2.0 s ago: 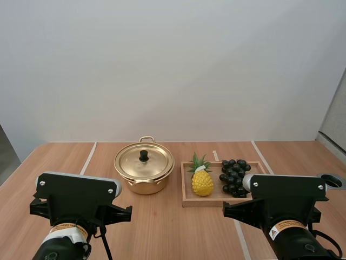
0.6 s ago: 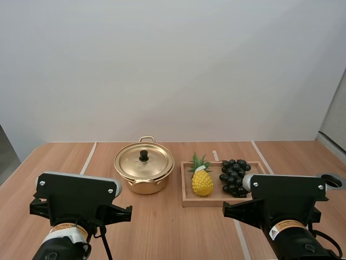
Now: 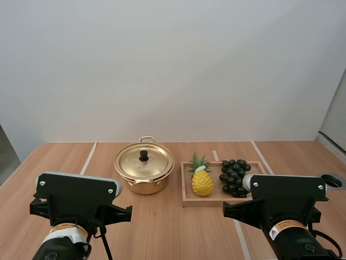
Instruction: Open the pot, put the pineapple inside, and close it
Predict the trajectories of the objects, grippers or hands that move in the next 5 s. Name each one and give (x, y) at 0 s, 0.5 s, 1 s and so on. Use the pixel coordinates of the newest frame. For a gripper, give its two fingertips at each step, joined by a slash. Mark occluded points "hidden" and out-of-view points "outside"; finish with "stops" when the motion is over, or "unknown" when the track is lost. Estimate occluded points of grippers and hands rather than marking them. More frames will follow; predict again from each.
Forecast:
robot's left gripper: (94, 186)/(94, 186) (94, 186)/(94, 186) (94, 186)/(94, 186) (94, 186)/(94, 186) (94, 180)/(94, 180) (84, 147)/(84, 147) (64, 114)/(87, 117) (27, 27)/(84, 33) outside (37, 4)/(89, 10) (20, 15)/(74, 15)
robot's right gripper: (257, 193)/(257, 193) (257, 193)/(257, 193) (258, 193)/(258, 193) (258, 193)/(258, 193) (258, 189)/(258, 189) (259, 181)/(259, 181) (271, 148)/(271, 148) (280, 105)/(280, 105) (286, 68)/(286, 68) (274, 93)/(296, 91) (261, 74)/(305, 70)

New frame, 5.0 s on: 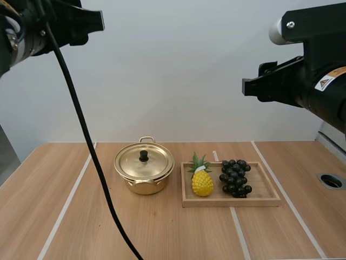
gold pot lid with black knob: (143, 161) (143, 161) (143, 161) (143, 161) (143, 161) (143, 161) (142, 161) (141, 161) (137, 136) (136, 101) hidden
robot's left gripper: (20, 15)/(74, 15) (49, 38)/(96, 33) (123, 120)/(150, 123) (130, 135)/(152, 140) (134, 142)/(152, 153) (134, 144)/(151, 156) (138, 148)/(154, 159) (143, 152)/(149, 156) (140, 137)/(146, 141) (132, 23)/(142, 29) outside
robot's right gripper: (261, 74)/(305, 70) (261, 70)/(305, 68) (262, 77)/(306, 76) (265, 78)/(309, 77) (268, 79)/(313, 79) (273, 80)/(318, 79) (274, 83)/(319, 82) (273, 85)/(318, 83) (273, 85)/(318, 83) (257, 90)/(298, 87) (216, 104)/(246, 104)

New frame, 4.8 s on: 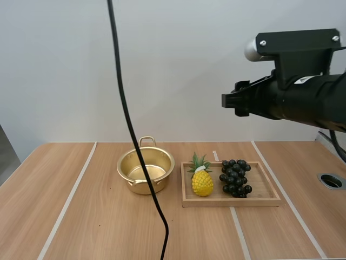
yellow toy pineapple: (201, 177) (201, 177) (201, 177) (201, 177) (201, 177) (202, 177) (203, 178) (203, 175) (205, 135) (229, 59) (240, 43)
robot's right gripper: (231, 99)/(266, 97) (201, 123)/(227, 126) (198, 148)/(220, 153) (192, 162)/(214, 161) (190, 168)/(212, 161) (190, 183)/(212, 177) (192, 183)/(210, 177) (192, 184)/(210, 178) (192, 145)/(211, 139) (226, 47)/(254, 44) (247, 24)/(279, 22)

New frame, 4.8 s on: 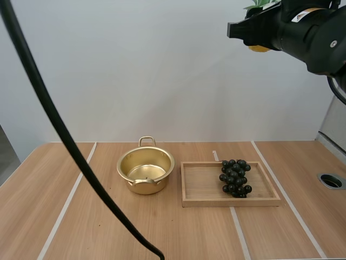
yellow toy pineapple: (259, 26) (210, 68) (161, 110) (144, 149) (143, 161) (148, 165) (151, 166) (150, 169) stops
robot's right gripper: (247, 24)/(279, 22) (233, 33)/(262, 33) (150, 117)/(169, 109) (136, 155)/(151, 142) (135, 168)/(149, 155) (140, 173)/(152, 158) (145, 175)/(157, 159) (144, 173)/(157, 156) (145, 140)/(161, 124) (195, 97)/(196, 96) (253, 45)/(253, 45)

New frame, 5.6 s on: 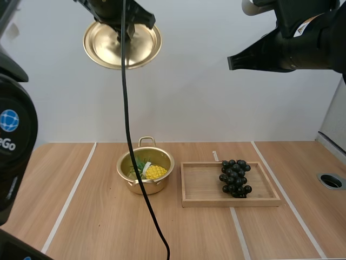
gold pot lid with black knob: (122, 42) (131, 100) (140, 139) (146, 148) (144, 153) (143, 155) (144, 160) stops
robot's left gripper: (122, 26)/(133, 30) (133, 104)/(141, 107) (143, 132)/(149, 136) (149, 138)/(155, 142) (148, 143)/(154, 147) (144, 145)/(150, 149) (146, 152)/(152, 155) (147, 154)/(153, 157) (147, 155)/(153, 159) (144, 154)/(153, 159) (140, 145)/(156, 153)
robot's right gripper: (261, 53)/(261, 53) (261, 53)/(261, 53) (266, 53)/(266, 53) (267, 53)/(267, 53) stops

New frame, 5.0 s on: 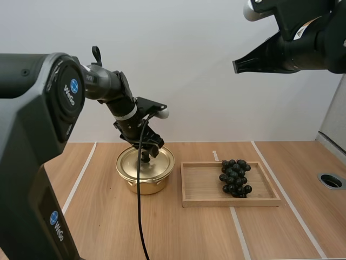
robot's left gripper: (140, 145)/(156, 153) (121, 35)/(147, 45) outside outside outside outside (1, 88)/(58, 86) (49, 131)/(91, 134) (71, 170)/(106, 171) (70, 178)/(104, 177) (67, 176)/(102, 175)
robot's right gripper: (268, 55)/(268, 55) (266, 54)/(266, 54) (263, 52)/(263, 52) (248, 13)/(289, 1) outside outside (266, 26)/(315, 29) (250, 102)/(287, 105) (241, 157)/(274, 156) (238, 179)/(270, 179) (232, 180)/(264, 180)

